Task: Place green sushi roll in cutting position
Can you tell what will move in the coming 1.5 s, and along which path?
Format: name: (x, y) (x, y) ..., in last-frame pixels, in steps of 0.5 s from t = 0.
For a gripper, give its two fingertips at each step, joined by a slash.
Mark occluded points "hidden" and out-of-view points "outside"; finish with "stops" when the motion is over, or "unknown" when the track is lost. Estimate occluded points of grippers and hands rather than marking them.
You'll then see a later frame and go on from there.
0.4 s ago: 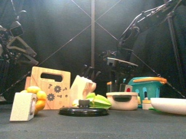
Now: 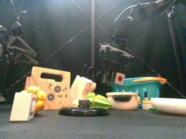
green sushi roll with red center: (117, 79) (126, 73) (136, 88) (136, 104)
right gripper: (105, 84)/(118, 83) (112, 81)/(128, 80) (120, 96)/(141, 94) (120, 110)/(140, 108)

